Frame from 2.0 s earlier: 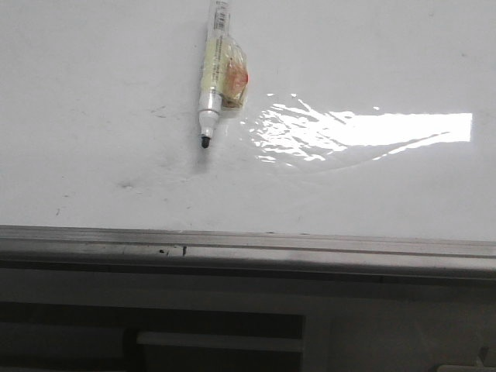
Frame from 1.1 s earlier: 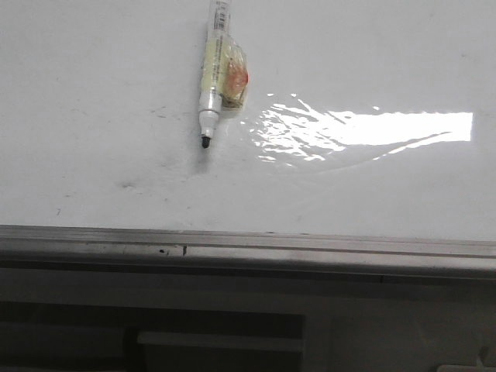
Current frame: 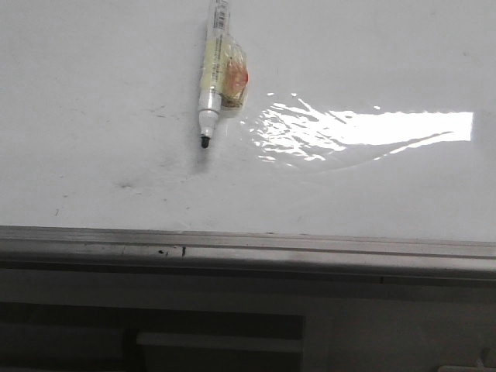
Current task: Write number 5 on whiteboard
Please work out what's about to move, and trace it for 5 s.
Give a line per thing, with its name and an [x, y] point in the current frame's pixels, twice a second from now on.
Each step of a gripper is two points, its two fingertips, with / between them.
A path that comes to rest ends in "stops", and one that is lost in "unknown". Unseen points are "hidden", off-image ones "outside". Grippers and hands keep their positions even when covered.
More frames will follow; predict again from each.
white marker with taped red magnet: [219, 70] [219, 70] [219, 70] [233, 75] [300, 104] [340, 121] [335, 131] [313, 124] [307, 54] [345, 9] [366, 37]
left gripper: outside outside [110, 91]/[158, 59] [236, 112]/[235, 35] [251, 176]/[242, 109] [260, 214]/[247, 151] [257, 221]/[245, 156] [251, 235]/[240, 169] outside outside outside
right gripper: outside outside outside outside outside outside [333, 126]/[336, 73] [278, 123]/[280, 88] [271, 87]/[260, 62] outside [355, 27]/[359, 11]

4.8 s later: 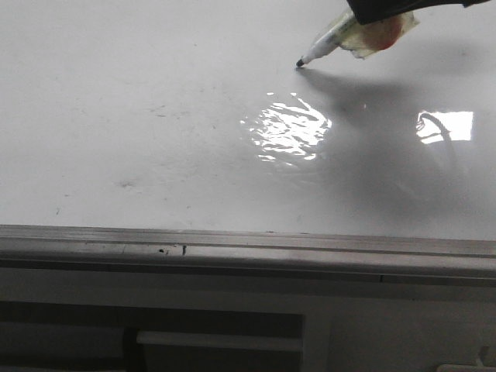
white marker with taped red magnet: [368, 23] [363, 58] [358, 96] [347, 152] [350, 6] [363, 35] [399, 27] [436, 20] [371, 39] [281, 64] [248, 80]
left gripper: outside outside outside outside outside outside outside outside outside [161, 116]/[160, 50] [195, 135]/[177, 63]
right gripper: [358, 14]/[361, 0] [352, 48]/[356, 28] [343, 86]/[349, 63] [329, 146]/[335, 119] outside [349, 28]/[350, 8] [386, 19]/[387, 4] [423, 10]/[423, 1] [357, 29]/[343, 6] [265, 55]/[234, 13] [229, 75]/[190, 24]

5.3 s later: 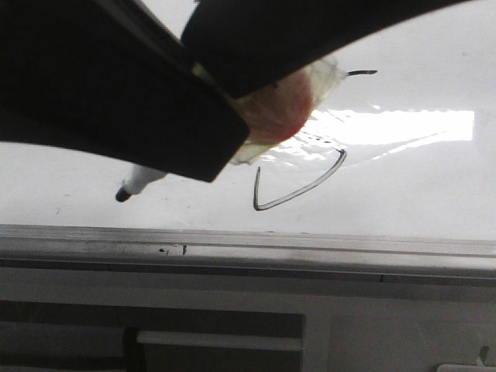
white marker with taped red magnet: [251, 85] [217, 41] [184, 57] [178, 93] [178, 100] [170, 98] stops
left gripper: [229, 153]/[194, 76] [217, 87]/[191, 35] [195, 89]/[195, 41] [195, 119]/[205, 58] [182, 97]/[206, 41] [81, 14]/[167, 0] outside outside outside outside outside

